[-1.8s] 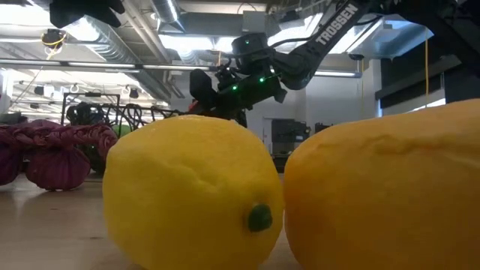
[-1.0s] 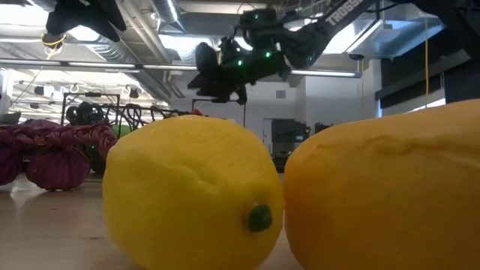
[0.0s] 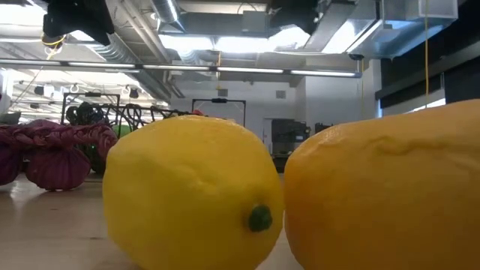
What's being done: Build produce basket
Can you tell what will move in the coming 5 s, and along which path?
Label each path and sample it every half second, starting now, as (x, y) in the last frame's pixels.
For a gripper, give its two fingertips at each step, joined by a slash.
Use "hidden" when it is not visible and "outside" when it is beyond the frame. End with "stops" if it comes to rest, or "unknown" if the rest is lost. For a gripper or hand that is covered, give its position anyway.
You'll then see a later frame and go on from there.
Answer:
purple onion braid: (43, 154) (43, 154) (43, 154) (43, 154) (43, 154) (43, 154) (50, 154) (55, 156) (64, 131) (79, 82) (94, 32)
robot's left gripper: (112, 41)/(116, 32) (108, 41)/(111, 31) (87, 34)/(86, 19) (8, 51)/outside outside (10, 121)/outside (34, 162)/(21, 165) (47, 167)/(44, 168) (39, 149)/(39, 149) (47, 97)/(47, 97) (89, 23)/(89, 23)
robot's right gripper: (269, 9)/(269, 26) (278, 33)/(286, 47) (272, 49)/(279, 60) (274, 43)/(280, 55) stops

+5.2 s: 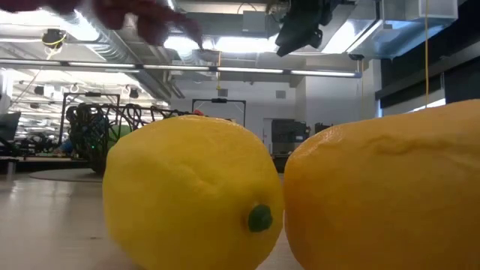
purple onion braid: (101, 9) (118, 34) (133, 59) (139, 85) (123, 101) (116, 110) (114, 115) stops
robot's left gripper: (126, 2)/(126, 2) (159, 27)/(159, 27) (148, 55)/(148, 55) (154, 84)/(154, 84) (149, 107)/(149, 107) (145, 114)/(145, 114) (142, 108)/(143, 110) (155, 81)/(157, 81) (169, 48)/(171, 47) (172, 39)/(174, 36) (175, 38)/(178, 35)
robot's right gripper: (276, 45)/(278, 54) (276, 53)/(277, 59) (264, 46)/(265, 51) (260, 43)/(261, 49) (259, 42)/(260, 48) (258, 42)/(260, 47) (259, 44)/(261, 49) (279, 48)/(284, 54) (311, 50)/(316, 58) (298, 107)/(307, 110) (293, 152)/(303, 153)

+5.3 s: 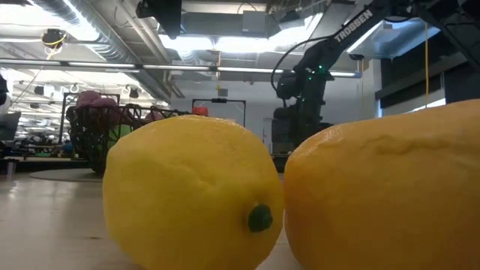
small dark red vegetable: hidden hidden hidden hidden hidden hidden (272, 120) (232, 79) (218, 85) (204, 90) (202, 106)
robot's left gripper: (175, 38)/(178, 35) (175, 38)/(178, 35) (175, 37)/(177, 34) (175, 33)/(177, 29) (175, 32)/(177, 29) (175, 32)/(177, 29) (173, 32)/(175, 29) (164, 20)/(167, 17) (150, 0)/outside outside outside
robot's right gripper: (295, 153)/(304, 155) (298, 153)/(304, 154) (296, 155)/(308, 157) (293, 169)/(307, 171) (297, 179)/(308, 180) (297, 167)/(303, 168) (273, 127)/(278, 128) (226, 78)/(231, 81) (203, 60)/(208, 62) (190, 84)/(196, 87) (197, 111)/(203, 114)

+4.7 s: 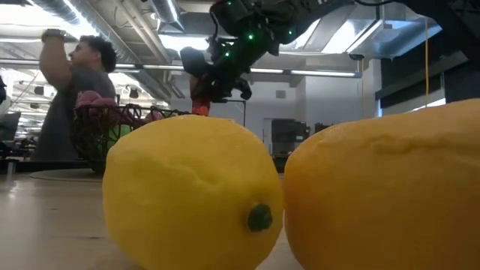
small dark red vegetable: (199, 92) (201, 111) (202, 113) hidden hidden hidden hidden hidden hidden hidden hidden
robot's left gripper: outside outside outside outside outside outside outside (168, 4)/outside (168, 9)/(171, 5) stops
robot's right gripper: (192, 97)/(198, 100) (198, 119)/(204, 121) (197, 123)/(205, 127) (190, 116)/(202, 124) (205, 82)/(217, 89) (261, 58)/(274, 67) (291, 89)/(306, 95) (311, 134)/(324, 135) (320, 152)/(332, 153) (322, 162)/(335, 163) (310, 161)/(323, 163)

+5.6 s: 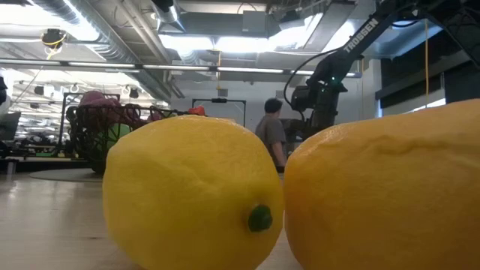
light green gourd: hidden hidden hidden (273, 119) (223, 75) (187, 91) (155, 91) (137, 100) (135, 113) (134, 117) (133, 119)
robot's left gripper: (168, 9)/(171, 5) (168, 9)/(171, 5) (168, 9)/(171, 5) (159, 14)/(162, 11) (156, 15)/(159, 12) (156, 16)/(159, 12) (156, 16)/(159, 12) (156, 16)/(160, 12) (156, 16)/(160, 12) (155, 16)/(159, 12) (148, 10)/(152, 6)
robot's right gripper: (309, 167)/(321, 169) (313, 168)/(316, 169) (304, 158)/(305, 159) (273, 119)/(275, 119) (225, 65)/(226, 66) (189, 90)/(190, 91) (155, 68)/(156, 69) (143, 99)/(144, 100) (145, 115)/(148, 116) (142, 111)/(148, 115) (151, 73)/(156, 77)

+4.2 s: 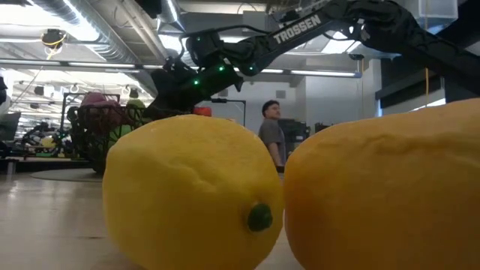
robot's left gripper: (156, 16)/(160, 12) (151, 18)/(155, 14) outside outside outside outside outside outside outside outside outside
robot's right gripper: (144, 115)/(149, 117) (143, 95)/(149, 99) (163, 62)/(167, 67) outside outside outside outside outside outside/(402, 13) outside/(391, 4) outside

